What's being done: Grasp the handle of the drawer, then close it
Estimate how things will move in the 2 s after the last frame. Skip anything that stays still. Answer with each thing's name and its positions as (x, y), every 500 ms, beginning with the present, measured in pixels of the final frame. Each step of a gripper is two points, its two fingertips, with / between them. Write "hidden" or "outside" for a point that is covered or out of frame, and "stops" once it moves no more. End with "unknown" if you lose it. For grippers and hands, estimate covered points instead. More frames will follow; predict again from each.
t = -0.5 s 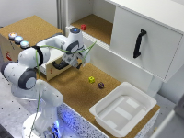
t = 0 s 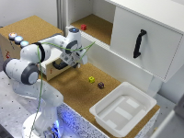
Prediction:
wooden drawer with black handle: (54, 60) (54, 59) (50, 57) (45, 53) (40, 49)
gripper: (80, 64)/(76, 60) (75, 62)/(74, 62) (69, 59)/(69, 59) (63, 53)/(63, 53) (57, 48)/(57, 48)

